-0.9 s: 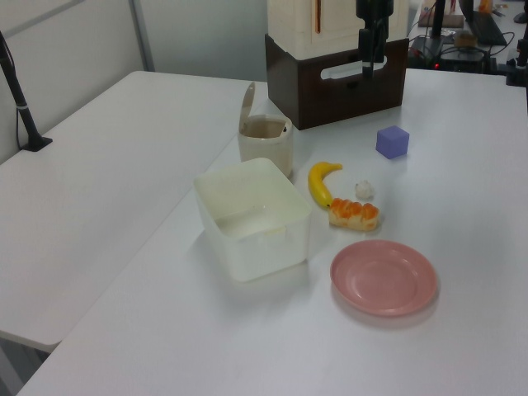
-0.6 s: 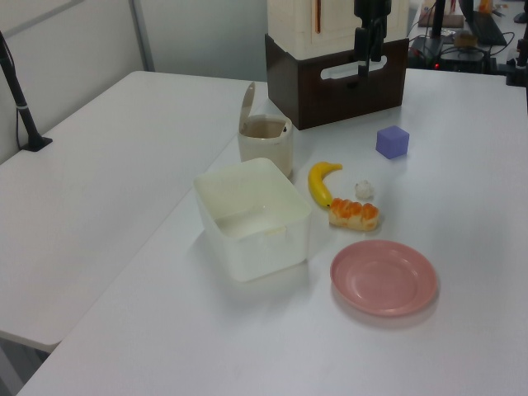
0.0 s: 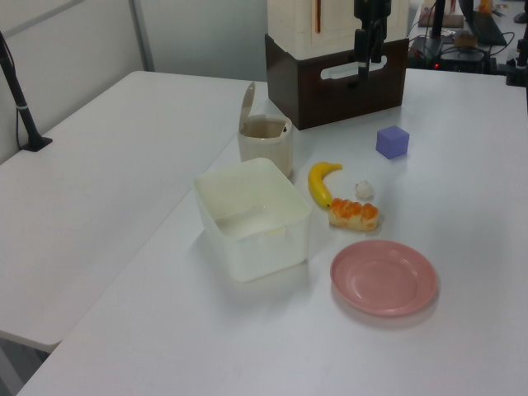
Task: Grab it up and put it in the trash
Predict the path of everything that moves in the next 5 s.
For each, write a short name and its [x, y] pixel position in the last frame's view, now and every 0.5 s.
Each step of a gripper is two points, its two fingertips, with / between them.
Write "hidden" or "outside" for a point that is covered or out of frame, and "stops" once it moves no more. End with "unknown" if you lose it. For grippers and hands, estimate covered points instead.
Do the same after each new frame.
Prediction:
white crumpled paper ball: [365, 190] [365, 190] [365, 190] [365, 190] [365, 190] [364, 189] [357, 163] [309, 113] [273, 108] hidden hidden
gripper: [375, 63]/[363, 77] [368, 88]/[356, 101] [369, 120]/[358, 134] [365, 155]/[356, 171] [366, 177]/[357, 194] [365, 185]/[358, 198] [355, 173]/[353, 177] [301, 108]/[298, 112] [269, 105]/[261, 111] [273, 96]/[254, 105] [331, 80]/[313, 93]

